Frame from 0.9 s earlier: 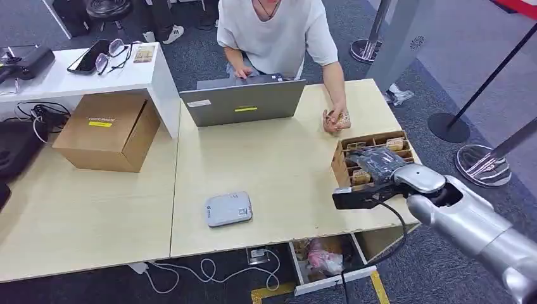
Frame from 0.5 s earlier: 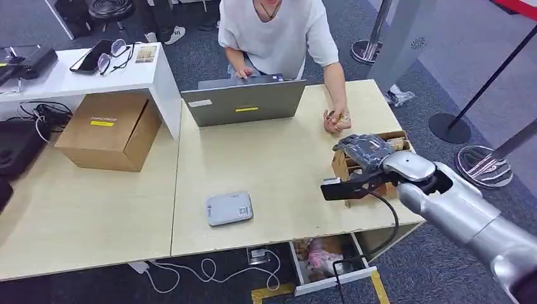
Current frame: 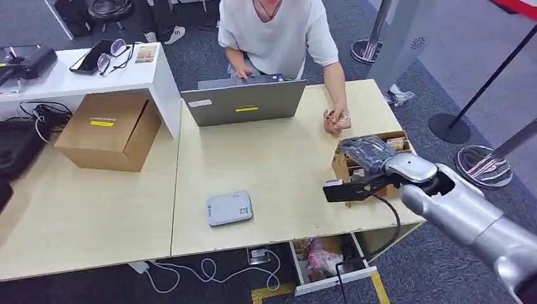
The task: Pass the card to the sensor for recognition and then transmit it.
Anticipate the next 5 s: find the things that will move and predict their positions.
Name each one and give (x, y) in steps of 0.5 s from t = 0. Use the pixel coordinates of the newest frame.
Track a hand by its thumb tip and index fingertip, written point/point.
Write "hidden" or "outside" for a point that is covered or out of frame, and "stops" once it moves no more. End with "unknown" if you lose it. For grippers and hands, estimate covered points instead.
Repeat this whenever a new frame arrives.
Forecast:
small gold patterned card: (341, 119) (341, 119) (341, 119) (341, 119) (341, 119) (341, 119) (341, 119) (339, 118) (337, 115) (325, 90) (311, 56)
five-fingered robot hand: (352, 173)/(336, 150) (362, 181)/(348, 155) (363, 182)/(349, 157) (362, 183)/(348, 160) (363, 184)/(351, 166) (362, 185)/(355, 172) (362, 185)/(355, 174) (360, 181)/(354, 169) (356, 155)/(352, 141) (345, 101)/(345, 86) (320, 73)/(323, 56)
human hand on the right: (334, 122)/(326, 112) (334, 122)/(326, 112) (334, 122)/(326, 112) (334, 122)/(326, 112) (334, 122)/(326, 112) (334, 122)/(326, 112) (334, 122)/(326, 112) (332, 118)/(325, 111) (333, 114)/(323, 109) (331, 84)/(312, 82) (312, 44)/(289, 45)

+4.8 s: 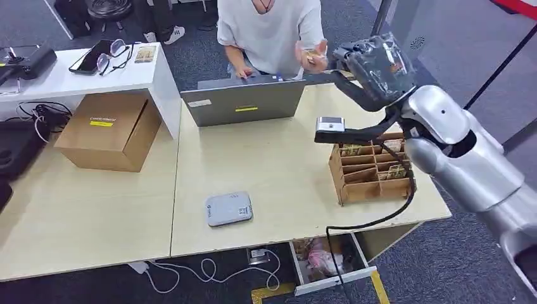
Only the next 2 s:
five-fingered robot hand: (332, 74)/(336, 58) (301, 72)/(302, 54) (270, 71)/(267, 50) (252, 72)/(246, 41) (251, 79)/(244, 25)
human hand on the right: (324, 42)/(299, 43) (294, 48)/(273, 48) (265, 54)/(248, 53) (247, 57)/(232, 56) outside

